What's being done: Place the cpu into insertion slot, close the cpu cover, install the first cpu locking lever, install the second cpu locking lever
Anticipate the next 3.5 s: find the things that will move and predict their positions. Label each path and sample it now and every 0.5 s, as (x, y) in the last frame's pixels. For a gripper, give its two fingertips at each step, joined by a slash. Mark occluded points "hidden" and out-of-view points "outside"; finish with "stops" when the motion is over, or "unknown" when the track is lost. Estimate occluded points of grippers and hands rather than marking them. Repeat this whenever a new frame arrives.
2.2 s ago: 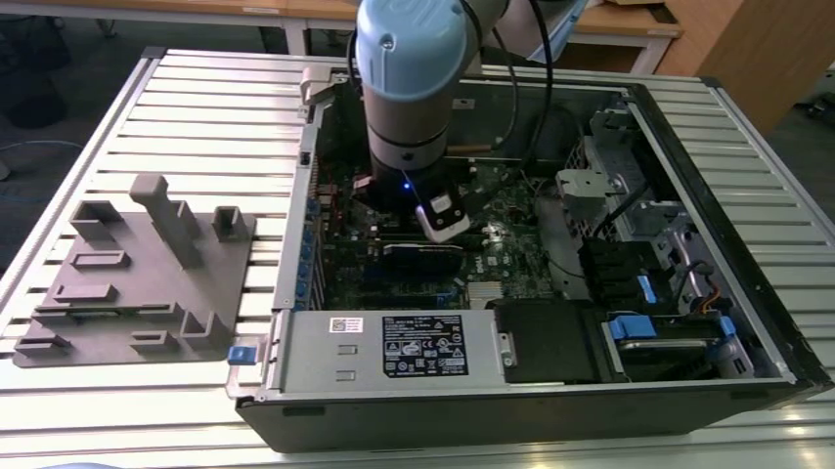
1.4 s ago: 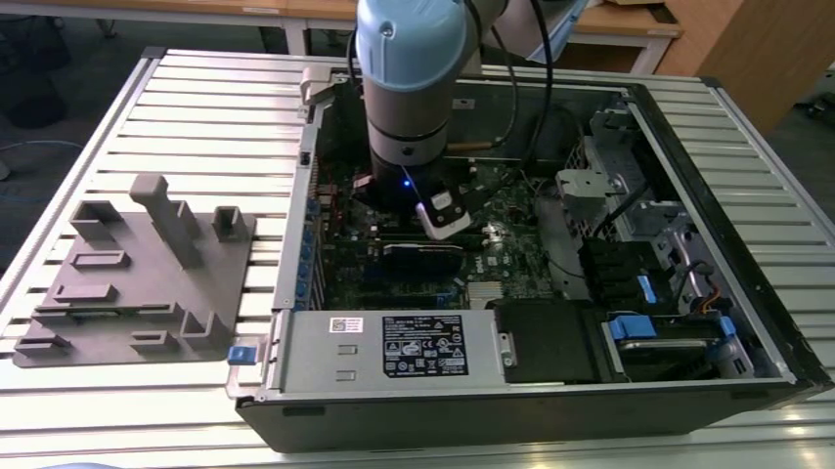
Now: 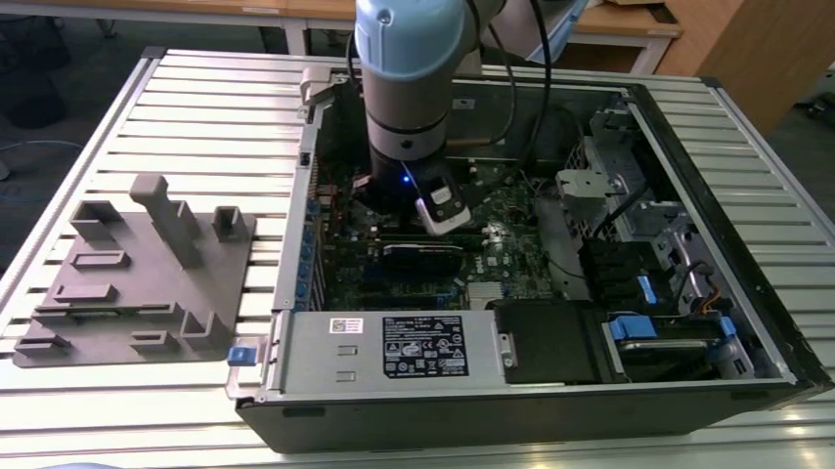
gripper: (406, 226)/(406, 226) (407, 221)/(406, 221) (407, 214)/(407, 214) (408, 206)/(407, 206) stops

